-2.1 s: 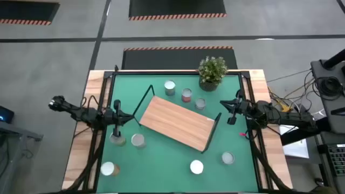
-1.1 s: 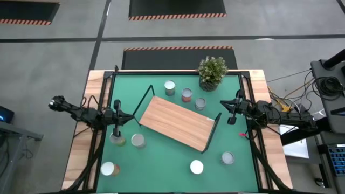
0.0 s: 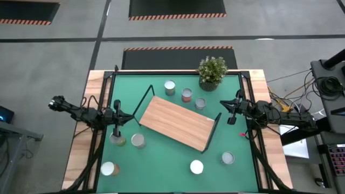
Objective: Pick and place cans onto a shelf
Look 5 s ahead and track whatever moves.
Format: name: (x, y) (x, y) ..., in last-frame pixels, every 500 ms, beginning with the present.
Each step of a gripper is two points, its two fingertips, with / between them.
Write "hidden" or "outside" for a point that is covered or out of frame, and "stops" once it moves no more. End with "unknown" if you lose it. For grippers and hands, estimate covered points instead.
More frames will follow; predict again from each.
robot's left gripper: (134, 117)/(134, 117) (130, 112)/(130, 112) (118, 103)/(118, 103) (125, 105)/(125, 105) (147, 123)/(147, 123) (140, 149)/(140, 149) (137, 144)/(140, 146) (132, 136)/(143, 142) stops
robot's right gripper: (218, 103)/(218, 103) (218, 103)/(218, 103) (226, 95)/(226, 95) (230, 91)/(230, 91) stops

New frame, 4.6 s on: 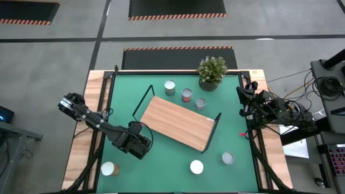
robot's left gripper: (132, 133)/(144, 139) (132, 135)/(144, 140) (133, 136)/(144, 141) (132, 136)/(143, 141) (134, 139)/(144, 144) (147, 132)/(156, 139) (154, 111)/(163, 118) (158, 108)/(167, 115) (156, 105)/(165, 113) (159, 108)/(167, 115) (160, 110)/(168, 118)

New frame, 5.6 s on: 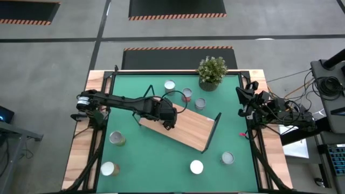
robot's left gripper: (160, 108)/(168, 118) (164, 108)/(169, 116) (165, 113)/(165, 113) (165, 114)/(165, 114) (165, 112)/(165, 112) (162, 104)/(162, 104) (160, 101)/(160, 101) (159, 100)/(159, 100) (165, 105)/(165, 105) (168, 129)/(168, 129) (154, 121)/(154, 121)
robot's right gripper: (231, 89)/(231, 89) (231, 89)/(231, 89) (231, 89)/(231, 89) (231, 89)/(231, 89) (231, 89)/(231, 89) (231, 89)/(231, 89) (231, 89)/(231, 89) (231, 89)/(231, 89) (230, 90)/(230, 90) (226, 97)/(226, 97) (215, 87)/(215, 87)

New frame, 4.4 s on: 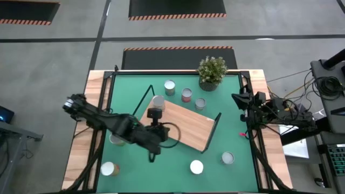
robot's left gripper: (169, 128)/(169, 128) (158, 123)/(158, 123) (142, 114)/(142, 114) (138, 114)/(138, 114) stops
robot's right gripper: (227, 96)/(227, 96) (217, 88)/(217, 88) (203, 87)/(203, 87) (187, 88)/(187, 88) (182, 94)/(182, 94) (186, 93)/(187, 92) (188, 90)/(188, 90) (187, 89)/(187, 89) (185, 89)/(185, 89) (182, 89)/(187, 87) (181, 91)/(191, 87)

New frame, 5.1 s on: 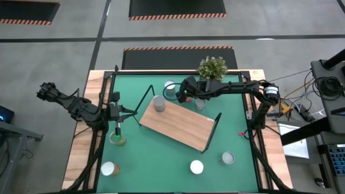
red can: (187, 95) (187, 95) (187, 95) (187, 95) (187, 95) (186, 91) (181, 103) (173, 119) (171, 130) (172, 132) (173, 132)
robot's right gripper: (181, 92)/(191, 87) (180, 93)/(190, 88) (179, 92)/(189, 87) (181, 94)/(191, 89) (180, 94)/(188, 91) (180, 92)/(188, 87) (176, 108)/(181, 100) (167, 122)/(170, 113) (168, 135)/(170, 125) stops

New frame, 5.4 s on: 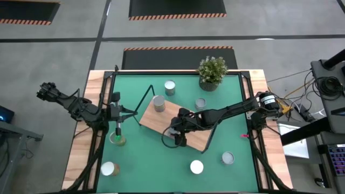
robot's left gripper: (138, 113)/(138, 113) (138, 113)/(138, 113) (138, 113)/(138, 113) (138, 113)/(138, 113) (138, 113)/(138, 113) (138, 113)/(138, 113) (138, 113)/(138, 113) (138, 113)/(138, 113) (140, 114)/(140, 114) (130, 130)/(130, 130) (120, 140)/(120, 140)
robot's right gripper: (171, 134)/(172, 123) (170, 134)/(172, 122) (170, 131)/(171, 124) (173, 128)/(173, 128) (175, 129)/(175, 128) (178, 132)/(178, 132) (179, 131)/(179, 131) (177, 130)/(177, 129) (179, 128)/(179, 128) (185, 122)/(185, 122) (185, 123)/(185, 123)

